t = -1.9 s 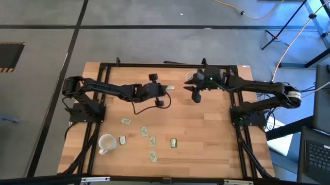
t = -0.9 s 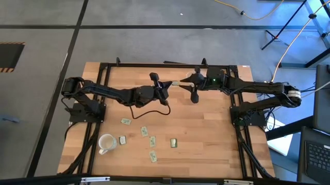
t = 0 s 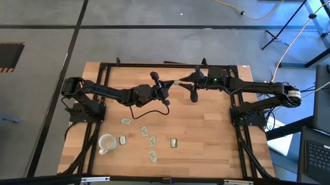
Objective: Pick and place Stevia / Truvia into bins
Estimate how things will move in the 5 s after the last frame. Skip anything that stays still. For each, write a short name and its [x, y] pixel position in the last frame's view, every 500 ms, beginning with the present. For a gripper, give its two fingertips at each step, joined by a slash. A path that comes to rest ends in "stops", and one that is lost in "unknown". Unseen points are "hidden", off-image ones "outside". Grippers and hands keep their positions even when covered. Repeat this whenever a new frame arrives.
white sweetener packet: [177, 82] [177, 82] [187, 81] hidden hidden hidden [193, 81] stops
robot's left gripper: [174, 81]/[174, 81] [174, 81]/[174, 81] [166, 85]/[167, 89] [163, 94]/[163, 98] [160, 96]/[160, 99] [159, 97]/[159, 100] [155, 99]/[155, 102] [139, 110]/[139, 113] [128, 118]/[129, 121] [131, 119]/[131, 122] [129, 121]/[129, 124]
robot's right gripper: [179, 84]/[179, 80] [179, 82]/[179, 82] [189, 73]/[189, 73] [193, 78]/[193, 77] [195, 77]/[196, 77] [198, 79]/[200, 78] [201, 75]/[203, 73] [195, 77]/[197, 75] [192, 77]/[193, 74] stops

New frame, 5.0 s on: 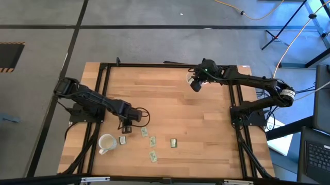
green sweetener packet: hidden hidden hidden [163, 111] [162, 111] [162, 111] [163, 111] [164, 110] [165, 108] [170, 101] [187, 82]
robot's left gripper: [129, 121]/[129, 124] [129, 122]/[129, 123] [145, 120]/[145, 120] [164, 111]/[164, 111] [162, 112]/[162, 112] [160, 113]/[160, 113] [163, 113]/[163, 113] [163, 112]/[163, 112] [165, 109]/[165, 109] [167, 102]/[164, 106] [161, 97]/[160, 101]
robot's right gripper: [192, 77]/[193, 74] [192, 77]/[193, 75] [191, 77]/[193, 74] [180, 95]/[179, 92] [170, 106]/[168, 102] [167, 108]/[165, 104] [167, 109]/[165, 105] [167, 109]/[165, 105] [166, 108]/[166, 106] [167, 102]/[167, 102] [189, 77]/[189, 77]

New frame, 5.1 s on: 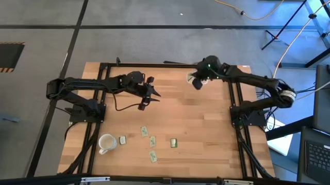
robot's left gripper: [161, 97]/[159, 101] [159, 98]/[158, 102] [157, 99]/[156, 103] [157, 103]/[156, 106] [152, 117]/[151, 120] [149, 128]/[148, 132] [145, 131]/[144, 134] [144, 132]/[144, 133] [144, 130]/[142, 133] [143, 132]/[143, 132] [155, 124]/[155, 124]
robot's right gripper: [191, 75]/[192, 75] [194, 78]/[194, 78] [196, 76]/[196, 76] [199, 73]/[202, 70] [196, 71]/[199, 68] [190, 77]/[193, 74] [190, 79]/[192, 75] [190, 79]/[192, 75] [190, 79]/[192, 75] [190, 79]/[192, 75] [186, 83]/[187, 79]

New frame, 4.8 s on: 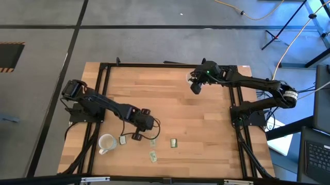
green sweetener packet: hidden hidden [164, 110] [165, 108] [166, 107] [167, 106] [171, 100] [189, 79] hidden hidden hidden
robot's left gripper: [147, 129]/[147, 129] [165, 119]/[165, 119] [165, 109]/[165, 110] [165, 109]/[165, 109] [165, 109]/[165, 109] [166, 108]/[166, 109] [166, 97]/[164, 101] [162, 94]/[161, 98] [159, 98]/[158, 101] [157, 106]/[156, 110] [156, 123]/[154, 126]
robot's right gripper: [189, 80]/[191, 76] [181, 91]/[180, 87] [174, 104]/[173, 99] [169, 110]/[167, 105] [168, 111]/[167, 106] [168, 108]/[168, 108] [171, 100]/[171, 100] [191, 77]/[191, 77] [197, 77]/[197, 77] [197, 76]/[199, 75] [188, 79]/[189, 76]

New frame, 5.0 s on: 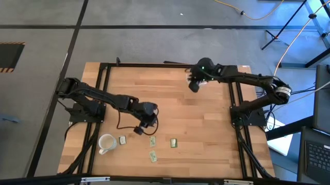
green sweetener packet: [153, 141] [153, 141] [153, 141] [153, 141] [152, 141] [159, 133] [165, 116] [169, 106] [169, 105] [169, 104] [170, 101]
robot's left gripper: [156, 123]/[154, 126] [155, 126]/[153, 129] [155, 134]/[154, 138] [153, 138]/[152, 141] [152, 139]/[152, 140] [156, 134]/[156, 134] [164, 106]/[164, 106] [167, 104]/[167, 104] [167, 104]/[167, 104] [168, 103]/[168, 103] [166, 101]/[167, 104]
robot's right gripper: [188, 79]/[189, 76] [182, 95]/[183, 91] [180, 107]/[181, 103] [180, 111]/[181, 107] [180, 111]/[181, 107] [180, 111]/[180, 107] [174, 113]/[175, 108] [172, 111]/[173, 107] [170, 108]/[171, 104] [170, 106]/[171, 105] [171, 104]/[171, 104]

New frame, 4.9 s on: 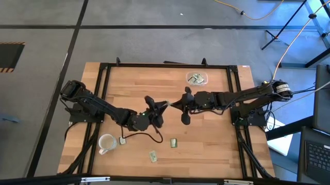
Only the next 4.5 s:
green sweetener packet: [169, 103] [178, 90] [190, 78] hidden hidden hidden hidden hidden hidden hidden
robot's left gripper: [167, 102]/[167, 104] [166, 108]/[166, 112] [166, 115]/[166, 118] [166, 116]/[166, 119] [164, 116]/[164, 119] [153, 123]/[153, 125] [138, 133]/[138, 135] [127, 134]/[128, 137] [125, 136]/[126, 138] [125, 137]/[126, 139]
robot's right gripper: [171, 105]/[171, 105] [183, 88]/[183, 88] [194, 80]/[194, 80] [196, 80]/[197, 80] [198, 79]/[200, 78] [199, 72]/[202, 70] [188, 88]/[191, 85] [186, 90]/[188, 86] stops

